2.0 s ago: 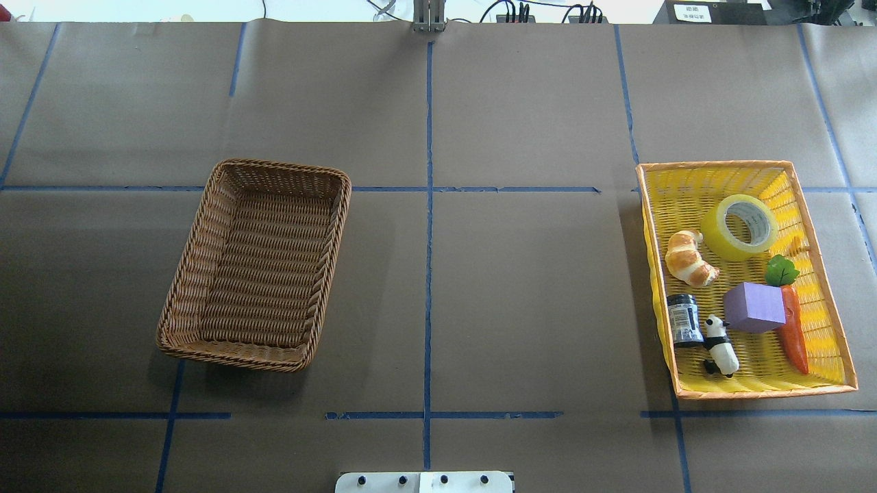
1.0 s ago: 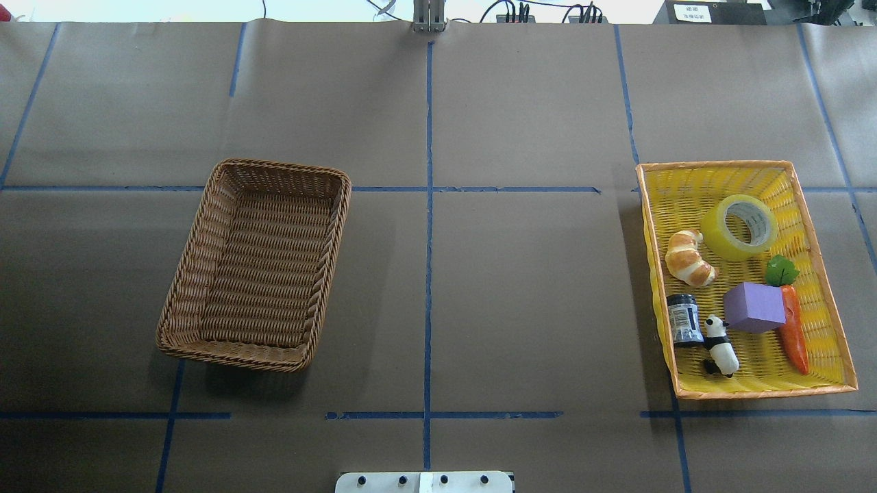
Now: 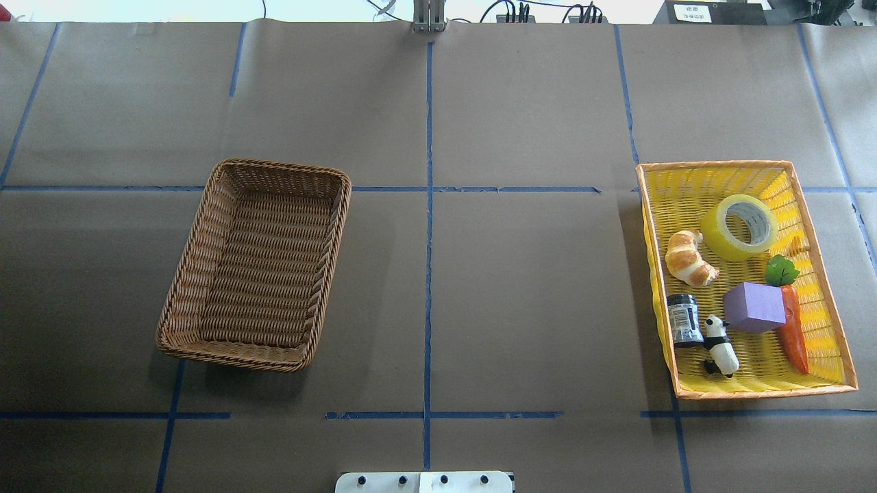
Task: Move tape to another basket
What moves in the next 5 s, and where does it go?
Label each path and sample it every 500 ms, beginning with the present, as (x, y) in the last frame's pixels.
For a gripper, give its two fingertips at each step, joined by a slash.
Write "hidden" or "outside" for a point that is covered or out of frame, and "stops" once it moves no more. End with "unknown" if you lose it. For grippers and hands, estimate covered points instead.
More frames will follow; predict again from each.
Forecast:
robot's right gripper: outside outside outside outside (828, 182)/outside (776, 200)/(825, 202) (750, 205)/(797, 206) (739, 216)/(784, 216) (733, 224)/(779, 223) (729, 231)/(775, 229) (728, 232)/(766, 230)

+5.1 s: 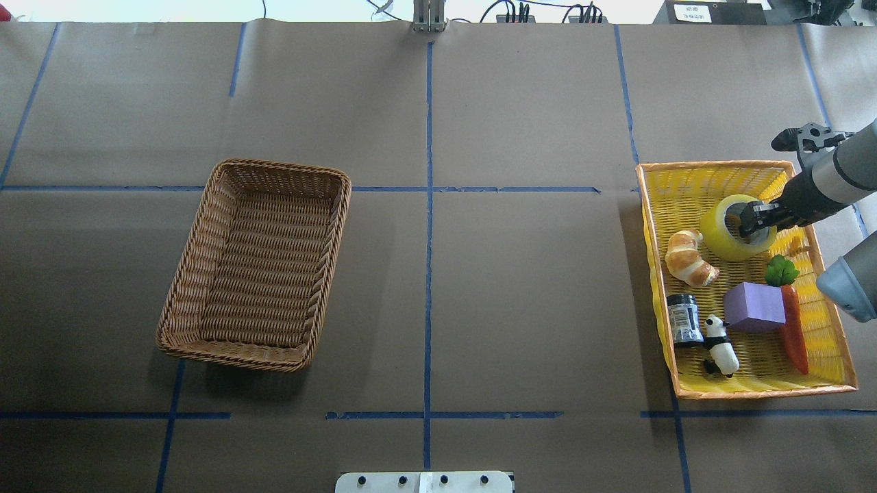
yellow tape roll: (739, 227) (737, 220) (750, 186) (695, 143) (607, 130) (548, 139) (499, 174) (452, 224) (404, 273) (389, 295) (383, 309)
robot's left gripper: outside outside outside outside outside outside/(14, 150) (52, 164)/(77, 133) (130, 167)/(139, 114) (198, 202)/(193, 132) (247, 214)/(227, 125) (303, 253)/(287, 164)
robot's right gripper: (731, 232)/(760, 230) (745, 224)/(754, 223) (756, 191)/(764, 191) (705, 155)/(714, 158) (607, 148)/(614, 154) (546, 160)/(551, 168) (504, 180)/(507, 190) (451, 215)/(455, 224) (405, 290)/(409, 299) (391, 319)/(396, 327) (391, 326)/(395, 335)

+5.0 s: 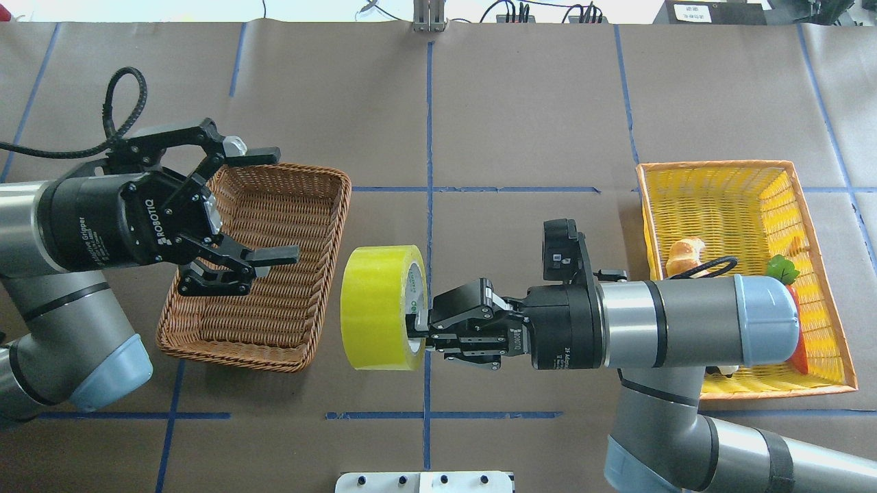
yellow tape roll: (384, 308) (381, 319) (378, 325) (377, 326) (377, 327) (377, 326) (370, 309) (344, 293) (318, 278) (305, 257) (288, 231)
robot's left gripper: (300, 250)/(283, 160) (338, 282)/(326, 193) (356, 300)/(347, 210) (369, 313)/(361, 223) (372, 315)/(364, 225) (381, 314)/(373, 230) (393, 291)/(391, 264) (391, 288)/(389, 269) (346, 256)/(343, 237) (322, 229)/(322, 214) (309, 207)/(314, 195)
robot's right gripper: (391, 326)/(395, 334) (388, 338)/(392, 346) (386, 342)/(390, 350) (385, 343)/(390, 351) (385, 343)/(389, 351) (384, 344)/(389, 352) (383, 338)/(393, 357) (392, 326)/(410, 366) (410, 318)/(428, 355) (474, 237)/(494, 263) (539, 160)/(578, 174)

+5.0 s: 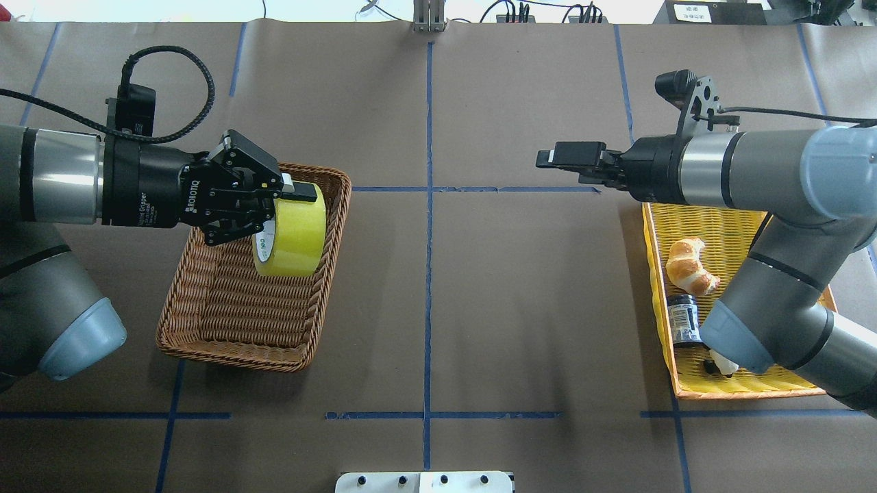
yellow tape roll: (289, 230) (266, 237) (258, 267) (261, 277) (247, 255) (255, 251) stops
robot's left gripper: (310, 207)/(315, 195) (292, 218)/(301, 210) (285, 257)/(296, 255) (290, 280)/(301, 280) (272, 259)/(282, 261) (251, 249)/(291, 255) (192, 214)/(246, 225) (77, 178)/(133, 191) outside outside outside
robot's right gripper: (535, 163)/(572, 177) (609, 164)/(663, 158) (679, 166)/(733, 155) (737, 156)/(790, 147) (775, 144)/(825, 136) (793, 148)/(842, 139) (840, 166)/outside outside outside outside outside

